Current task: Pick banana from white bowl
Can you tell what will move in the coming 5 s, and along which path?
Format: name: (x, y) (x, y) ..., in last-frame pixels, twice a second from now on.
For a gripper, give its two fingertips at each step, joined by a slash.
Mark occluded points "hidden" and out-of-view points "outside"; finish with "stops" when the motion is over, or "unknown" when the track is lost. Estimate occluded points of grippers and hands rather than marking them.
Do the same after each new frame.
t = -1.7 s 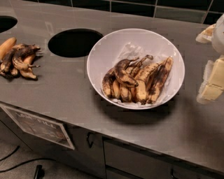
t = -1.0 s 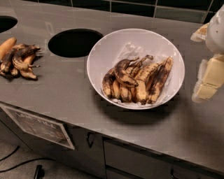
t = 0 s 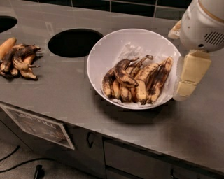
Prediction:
robot gripper: (179, 99)/(170, 36) (168, 94)/(164, 34) (152, 86)/(152, 31) (137, 79)/(143, 28) (135, 77)/(142, 27) (134, 76)/(143, 28) (130, 78)/(141, 31) (126, 81)/(137, 35) (124, 83)/(137, 38) (124, 85)/(136, 41) (123, 87)/(134, 43)

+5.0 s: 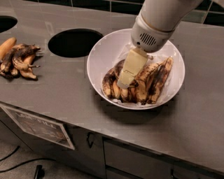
robot gripper: (123, 87)/(134, 43) (120, 87)/(132, 44) (118, 87)/(129, 45) (117, 88)/(127, 46) (116, 89)/(126, 48) (116, 91)/(125, 50) (115, 92)/(125, 52) (116, 91)/(125, 56) (119, 86)/(125, 65) (121, 81)/(126, 69) (123, 76)/(127, 67)

